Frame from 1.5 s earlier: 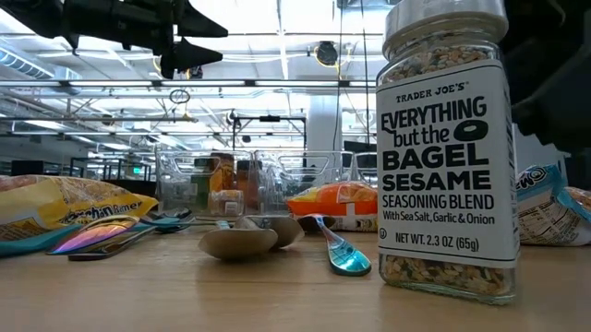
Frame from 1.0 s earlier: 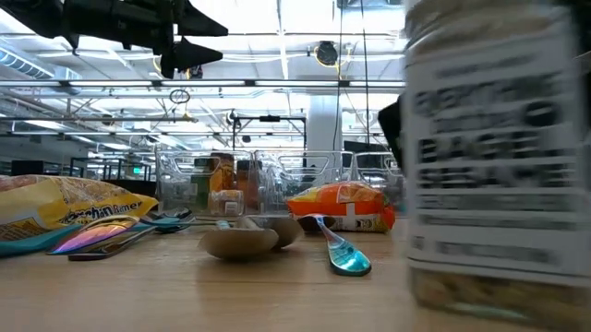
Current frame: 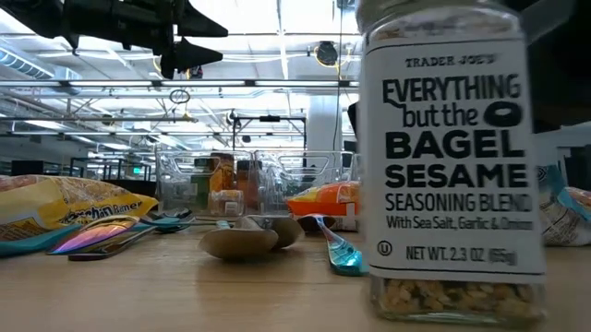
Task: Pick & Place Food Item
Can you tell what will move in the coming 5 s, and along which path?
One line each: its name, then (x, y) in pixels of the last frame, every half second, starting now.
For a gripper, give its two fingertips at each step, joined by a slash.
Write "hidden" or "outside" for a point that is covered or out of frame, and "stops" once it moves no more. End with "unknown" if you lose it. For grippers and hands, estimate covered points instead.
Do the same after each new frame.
bagel seasoning jar: (451, 143) (443, 143) (435, 144) (429, 144) (429, 144) (429, 144) (428, 142) (406, 14) (293, 32) (292, 80) (289, 101)
robot's left gripper: (224, 55)/(228, 33) (223, 63)/(227, 42) (221, 72)/(226, 48) (218, 77)/(220, 51) (218, 71)/(219, 43) (218, 72)/(219, 44) (218, 72)/(219, 44) (219, 68)/(220, 35) (228, 84)/(230, 53) (251, 81)/(244, 41) (278, 44)/outside
robot's right gripper: (476, 101)/(376, 139) (500, 107)/(426, 146) outside outside (562, 117)/(456, 160) (471, 230)/(387, 229) (426, 256)/(362, 246) (390, 48)/(357, 95) (279, 62)/(281, 80) (284, 105)/(288, 117) (278, 141)/(283, 149)

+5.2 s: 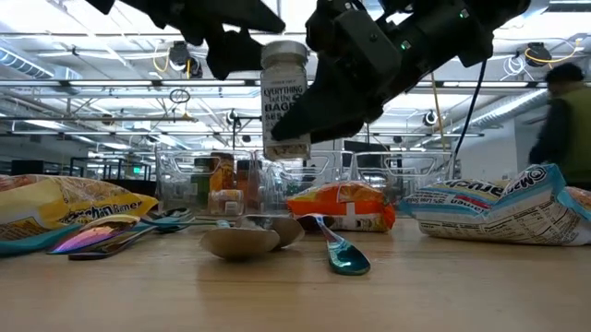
bagel seasoning jar: (285, 101) (285, 100) (284, 100) (284, 100) (278, 83) (244, 68) (202, 66) (192, 142) (185, 173) (193, 181) (192, 184)
robot's left gripper: (287, 66)/(285, 31) (288, 71)/(286, 40) (293, 70)/(290, 41) (298, 71)/(296, 49) (294, 66)/(293, 44) outside (205, 47)/(211, 38) (193, 123)/(204, 118) (187, 154)/(200, 149) (195, 166)/(207, 162) (191, 167)/(212, 159)
robot's right gripper: (275, 137)/(280, 146) (274, 136)/(279, 144) (274, 136)/(279, 144) (274, 135)/(278, 144) (271, 128)/(276, 142) (291, 70)/(291, 104) outside/(317, 28) outside/(332, 14) outside/(331, 11) stops

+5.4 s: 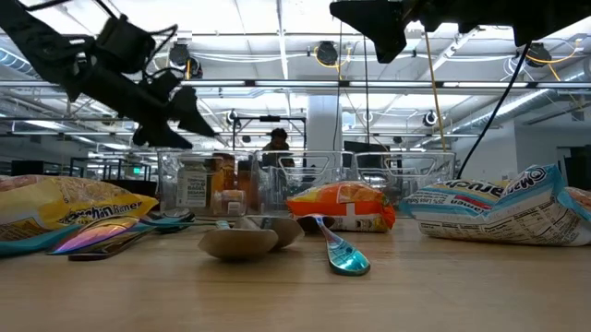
red ramen packet: (543, 207) (543, 207) (543, 207) (543, 207) (543, 207) (543, 206) (530, 188) (466, 121) (400, 69) (348, 87) (384, 132)
robot's left gripper: (195, 146)/(216, 134) (202, 96)/(210, 69) (209, 61)/(208, 28) (211, 51)/(207, 19) (214, 24)/(211, 4) (214, 15)/outside (214, 17)/outside (217, 28)/(218, 5) (233, 39)/(236, 19) stops
robot's right gripper: outside/(331, 9) outside/(331, 11) outside/(327, 27) (395, 29)/(383, 33) (502, 176)/(497, 167) (503, 194)/(498, 188) (502, 191)/(502, 190) (467, 101)/(467, 101) (382, 30)/(382, 30) (339, 52)/(339, 52) (379, 106)/(379, 106)

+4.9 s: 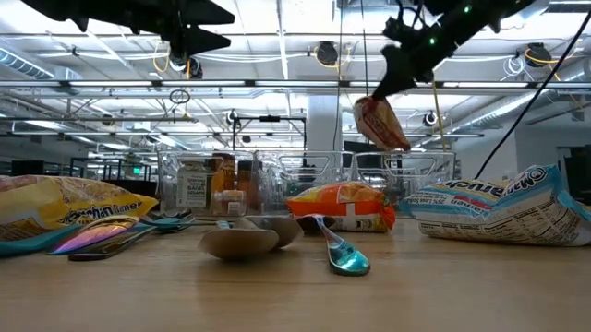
red ramen packet: (380, 124) (397, 168) (399, 184) (399, 190) (400, 196) stops
blue and white snack bag: (502, 207) (502, 207) (502, 207) (502, 207) (502, 207) (502, 207) (502, 207) (504, 209) (503, 196) (499, 172) (469, 119)
robot's right gripper: (372, 96)/(372, 96) (389, 142)/(389, 142) (393, 163)/(393, 163) (383, 154)/(388, 153) (370, 89)/(375, 91) (425, 18)/(401, 37) (489, 92)/(442, 104) (559, 182)/(507, 179) (550, 210)/(521, 205) (501, 159)/(500, 159) (471, 57)/(471, 57)

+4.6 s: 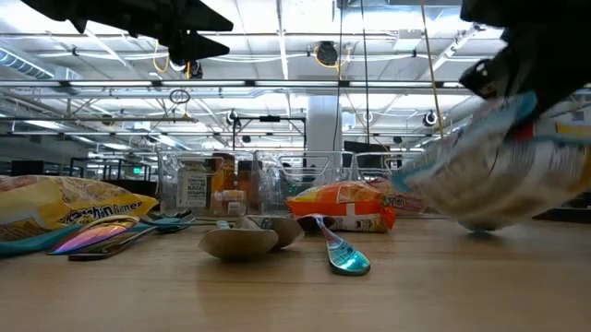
blue and white snack bag: (499, 167) (461, 107) (425, 59) (404, 86) (397, 114) (384, 144) (385, 173) (385, 178) (381, 175) (381, 177) (381, 182)
robot's right gripper: (497, 135)/(496, 135) (463, 44)/(463, 44) (426, 25)/(426, 25) (403, 58)/(403, 58) (400, 90)/(400, 90) (380, 119)/(380, 119) (381, 162)/(381, 162) (382, 171)/(382, 171) (366, 145)/(370, 141) (371, 153)/(378, 151) (373, 177)/(374, 176)

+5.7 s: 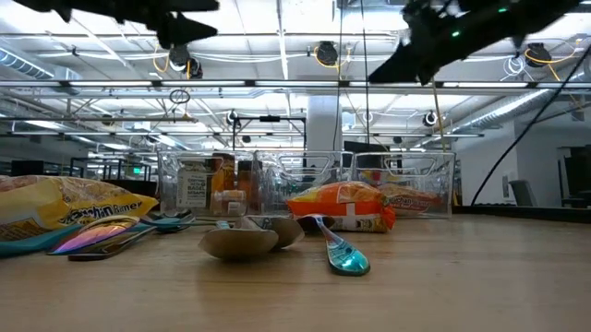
orange ramen packet: (341, 207) (341, 207) (341, 207) (345, 206) (368, 207) stops
robot's left gripper: (219, 34)/(221, 9) (164, 40)/(157, 9) (170, 52)/(165, 24) (174, 56)/(171, 29) (174, 57)/(171, 29) (174, 57)/(171, 29) (175, 59)/(172, 31) (177, 57)/(174, 28) (181, 64)/(178, 36) stops
robot's right gripper: (368, 79)/(369, 81) (389, 36)/(387, 41) (338, 115)/(331, 116) (351, 189)/(346, 184) (375, 165)/(368, 172) (411, 177)/(407, 180) (431, 187)/(428, 198) (421, 196)/(422, 207) (397, 205)/(402, 216) (392, 199)/(395, 212) (386, 200)/(388, 209)

